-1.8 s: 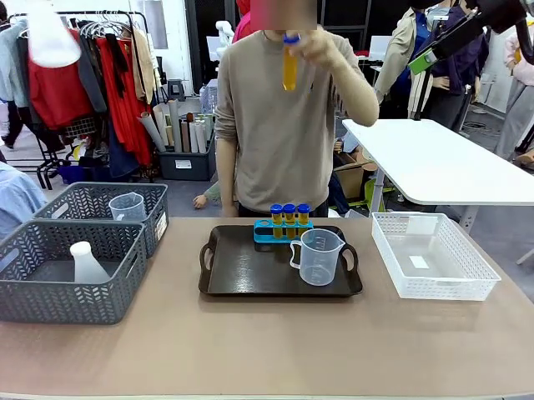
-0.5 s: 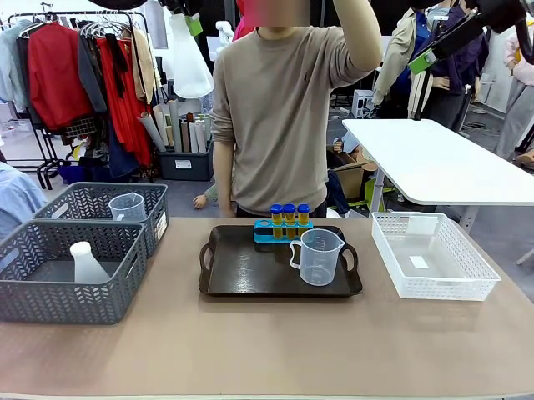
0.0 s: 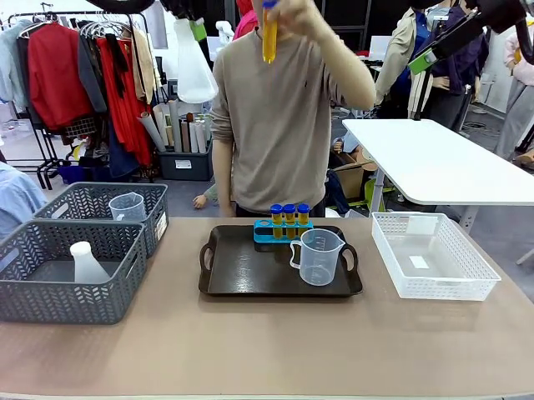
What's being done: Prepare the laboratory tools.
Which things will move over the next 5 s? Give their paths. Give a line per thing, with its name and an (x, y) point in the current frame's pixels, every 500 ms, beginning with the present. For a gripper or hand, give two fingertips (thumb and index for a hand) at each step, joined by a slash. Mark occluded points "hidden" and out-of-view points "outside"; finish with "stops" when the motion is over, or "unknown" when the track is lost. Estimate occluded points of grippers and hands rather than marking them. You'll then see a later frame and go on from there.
translucent white conical flask: (194, 64) (229, 97) (227, 99) (225, 101) (236, 120) (253, 163) (265, 200) (267, 210) (264, 221) (259, 239) (257, 249)
blue-capped test tube of amber liquid: (270, 31) (263, 123) (263, 161) (263, 199) (264, 222) stops
human hand on the right: (272, 12)/(266, 2) (266, 109)/(258, 98) (267, 147)/(259, 140) (269, 185)/(260, 182) (281, 192)/(271, 187) (311, 187)/(322, 193) (322, 210)/(336, 217) outside outside outside outside
human hand on the left: (234, 222)/(227, 233) (234, 221)/(227, 232) (231, 221)/(225, 232) (228, 221)/(222, 232) (224, 222)/(218, 233) (219, 224)/(214, 235) (221, 222)/(215, 233) outside outside outside outside
robot's left gripper: (204, 41)/(194, 38) (238, 73)/(230, 71) (219, 65)/(211, 63) (222, 68)/(214, 66) (248, 99)/(242, 96) (262, 148)/(260, 141) (275, 189)/(274, 181) (277, 190)/(275, 182) (272, 208)/(272, 199) (269, 226)/(268, 218) (266, 237)/(265, 228)

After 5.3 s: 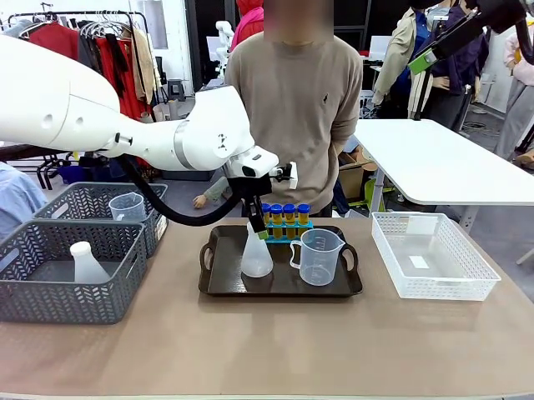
translucent white conical flask: (256, 252) (260, 252) (265, 253) (269, 253) stops
robot's left gripper: (265, 239)/(264, 230) (264, 241)/(263, 231) (264, 240)/(262, 221) (261, 230)/(259, 210) (261, 229)/(259, 209) (261, 229)/(259, 209) (248, 194)/(244, 177) (219, 141)/(215, 126) (194, 97)/(190, 85) (175, 74)/(170, 62) (174, 76)/(170, 64)

